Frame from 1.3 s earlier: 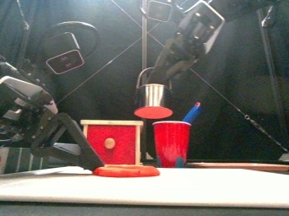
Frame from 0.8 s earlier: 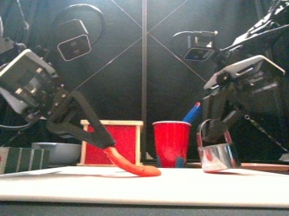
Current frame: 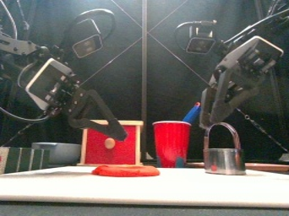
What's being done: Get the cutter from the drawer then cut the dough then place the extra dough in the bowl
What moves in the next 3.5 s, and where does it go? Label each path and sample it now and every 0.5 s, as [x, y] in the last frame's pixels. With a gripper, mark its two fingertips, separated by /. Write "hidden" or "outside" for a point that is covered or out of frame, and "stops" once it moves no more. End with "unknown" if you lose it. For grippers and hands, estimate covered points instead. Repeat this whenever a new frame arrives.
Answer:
red dough ring: [126, 170] [126, 170] [126, 170] [126, 170] [127, 119] [94, 101] [69, 115] [65, 126]
left gripper: [123, 140]/[126, 136] [123, 149]/[127, 146] [123, 159]/[127, 156] [123, 168]/[127, 166] [128, 99]/[132, 96] [96, 86]/[100, 83] [72, 100]/[76, 98] [64, 110]/[70, 107]
right gripper: [202, 127]/[214, 123] [193, 118]/[203, 116] [184, 109]/[191, 110] [175, 100]/[180, 103] [174, 101]/[179, 103] [173, 102]/[178, 105] [171, 104]/[176, 107] [170, 105]/[175, 108]

